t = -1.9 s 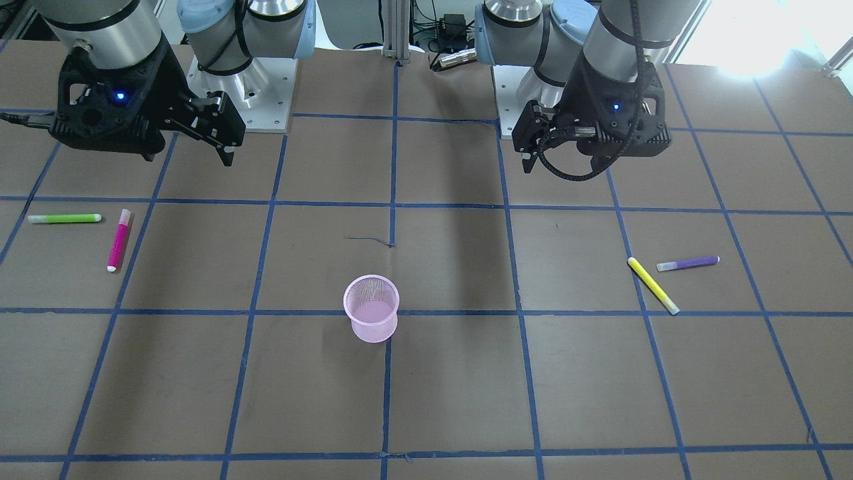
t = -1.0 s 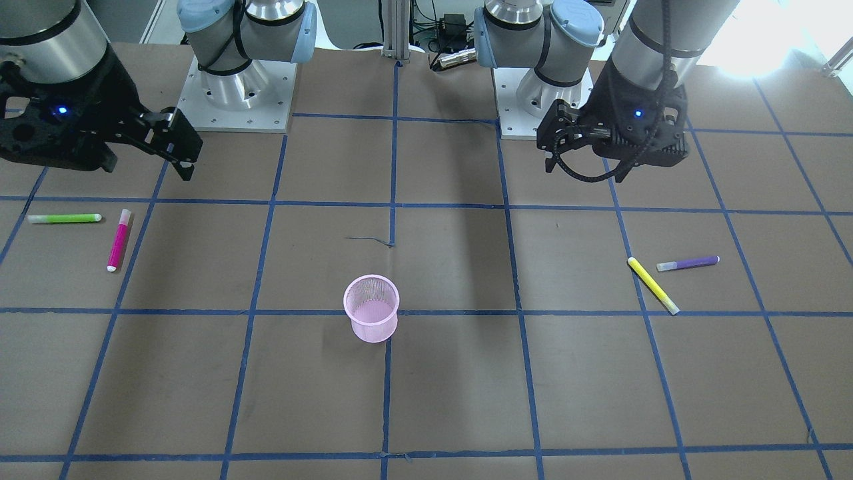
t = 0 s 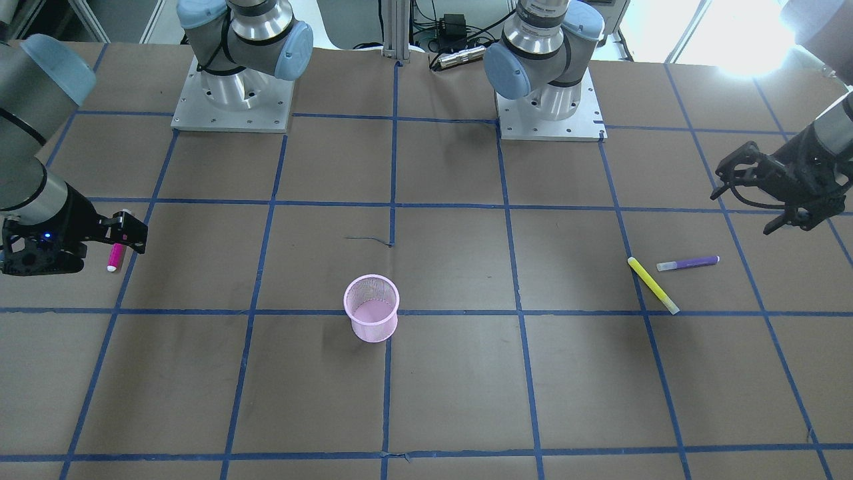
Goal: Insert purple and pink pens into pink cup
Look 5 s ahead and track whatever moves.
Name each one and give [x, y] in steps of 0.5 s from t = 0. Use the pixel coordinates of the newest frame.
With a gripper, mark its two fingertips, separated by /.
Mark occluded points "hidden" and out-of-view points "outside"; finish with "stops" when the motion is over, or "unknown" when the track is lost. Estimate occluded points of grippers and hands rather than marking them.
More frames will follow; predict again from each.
pink pen: [119, 240] [119, 240] [119, 240] [119, 240] [119, 240] [114, 245] [108, 252] [130, 257] [179, 269] [249, 284] [318, 300]
purple pen: [688, 264] [688, 264] [688, 264] [689, 265] [693, 266] [703, 262] [714, 256] [663, 238] [613, 227] [568, 223] [523, 219]
robot's left gripper: [762, 230]/[713, 198] [748, 265]/[716, 226] [718, 275]/[698, 238] [705, 275]/[693, 252] [700, 267]/[698, 263] [731, 267]/[729, 264] [733, 249]/[729, 245] [681, 220]/[677, 216] [609, 201]/[604, 200] [530, 196]/[526, 197] [510, 196]/[506, 197]
robot's right gripper: [143, 249]/[89, 253] [143, 253]/[93, 259] [137, 255]/[97, 258] [131, 256]/[104, 258] [126, 258]/[109, 259] [117, 258]/[108, 258] [109, 269]/[99, 270] [147, 279]/[135, 281] [147, 284]/[135, 286] [215, 283]/[203, 285] [322, 314]/[310, 317]

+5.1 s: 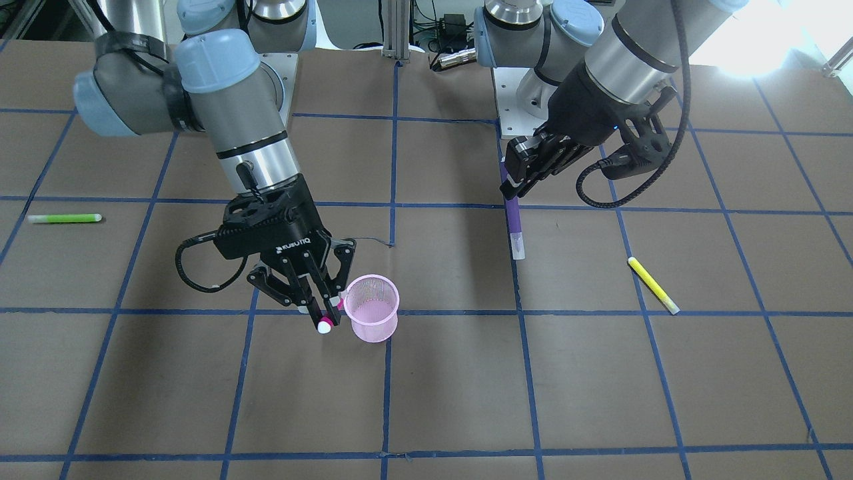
pink pen: [332, 303] [342, 306] [352, 310] [362, 313] [370, 314] stops
purple pen: [513, 219] [513, 218] [512, 218] [495, 218] [463, 220] [426, 234] [386, 256] [365, 276] [374, 294] [378, 304] [378, 304]
robot's left gripper: [510, 196]/[507, 197] [511, 196]/[507, 197] [511, 195]/[507, 196] [500, 193]/[496, 194] [459, 200]/[456, 202] [421, 228]/[419, 232] [364, 253]/[363, 257] [355, 260]/[352, 266] [373, 242]/[350, 285] [427, 238]/[396, 272] [531, 198]/[477, 203]
robot's right gripper: [335, 321]/[324, 324] [360, 333]/[349, 335] [361, 329]/[351, 331] [366, 323]/[351, 326] [366, 329]/[320, 335] [303, 334]/[243, 334] [260, 249]/[193, 249] [243, 210]/[174, 208] [242, 210]/[173, 209] [242, 209]/[173, 208] [251, 204]/[181, 207]

